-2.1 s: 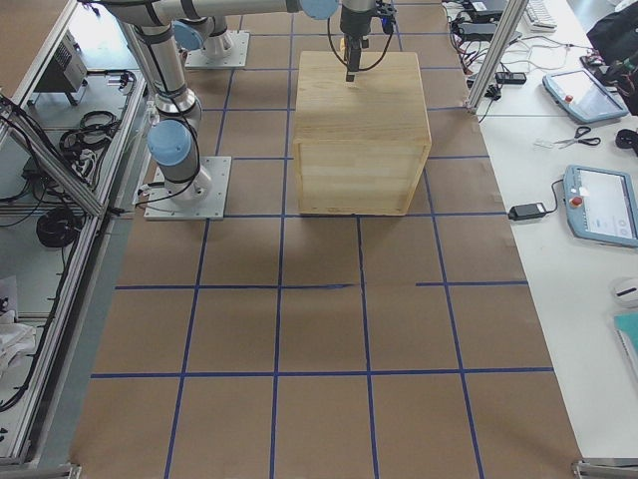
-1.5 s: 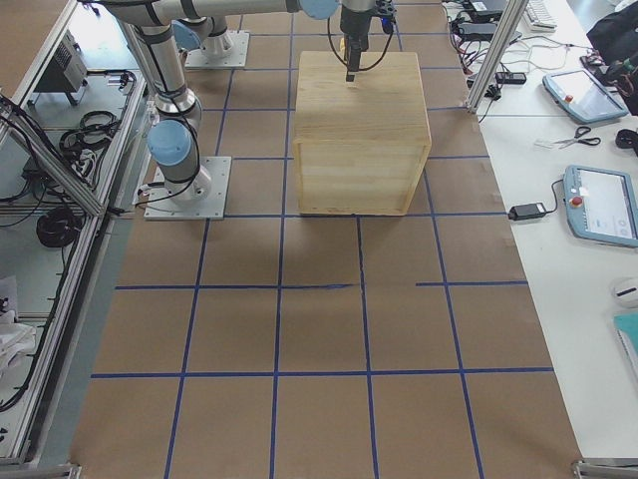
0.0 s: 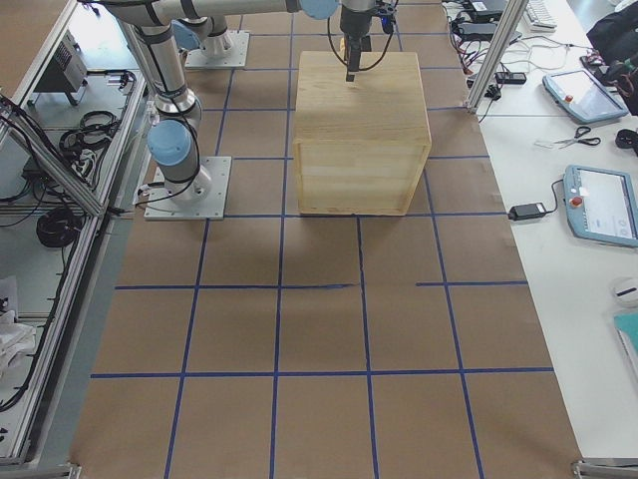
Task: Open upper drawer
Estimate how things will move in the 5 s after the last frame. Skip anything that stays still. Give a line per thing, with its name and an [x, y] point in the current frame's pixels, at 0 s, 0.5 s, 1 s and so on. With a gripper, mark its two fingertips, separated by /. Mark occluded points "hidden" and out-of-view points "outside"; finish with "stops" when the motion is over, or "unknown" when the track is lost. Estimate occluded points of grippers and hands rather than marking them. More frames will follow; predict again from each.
wooden upper drawer: hidden hidden hidden [361, 95] [361, 91] [362, 87] [362, 83] [362, 80] stops
right gripper: [364, 70]/[364, 66] [365, 69]/[365, 65] [366, 68]/[366, 64] [367, 66]/[367, 62] [369, 62]/[369, 58] [370, 59]/[370, 55] [371, 55]/[371, 51] [372, 52]/[372, 48] [373, 50]/[373, 46] [373, 47]/[373, 43] [370, 42]/[370, 38]

